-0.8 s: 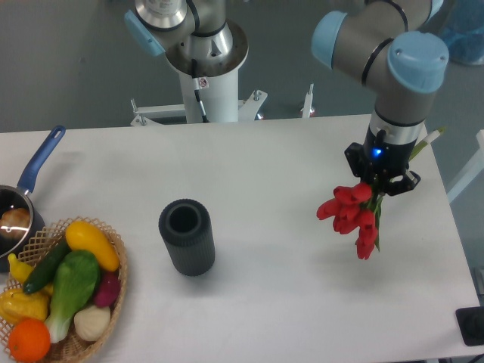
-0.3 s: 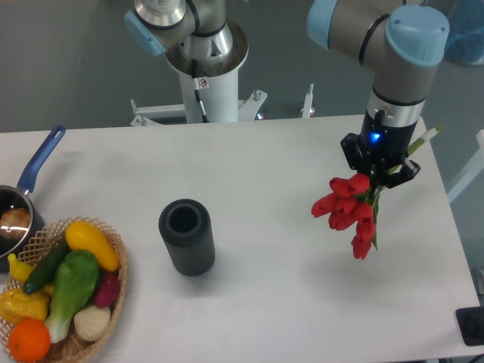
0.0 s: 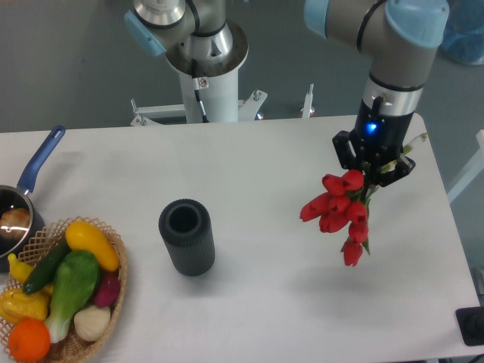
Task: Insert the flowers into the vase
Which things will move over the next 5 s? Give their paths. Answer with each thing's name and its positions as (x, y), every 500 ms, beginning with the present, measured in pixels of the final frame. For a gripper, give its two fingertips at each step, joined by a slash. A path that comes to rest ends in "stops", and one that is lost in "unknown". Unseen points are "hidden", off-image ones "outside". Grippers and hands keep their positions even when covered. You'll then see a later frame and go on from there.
red tulip bouquet: (347, 204) (296, 214) (247, 155) (203, 115) (184, 127) (185, 138) (186, 158) (182, 178) (177, 193) (176, 202) (177, 208)
gripper: (362, 191)/(362, 191) (315, 206)/(315, 206) (255, 166)/(255, 166) (211, 124)/(211, 124) (188, 140)/(188, 140) (188, 146)/(188, 146) (193, 162)/(191, 161) (190, 180)/(189, 178) (182, 197)/(181, 195) (183, 205)/(178, 198) (192, 216)/(176, 196)

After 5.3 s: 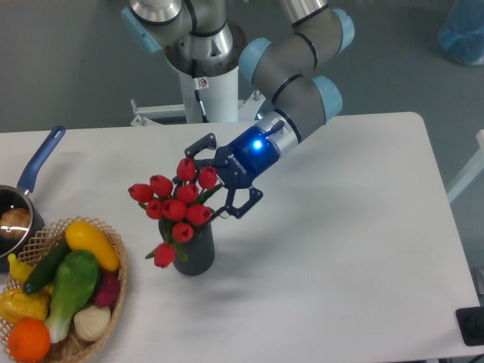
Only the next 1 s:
gripper: (207, 222)/(175, 183) (232, 220)/(197, 185) (295, 197)/(254, 172)

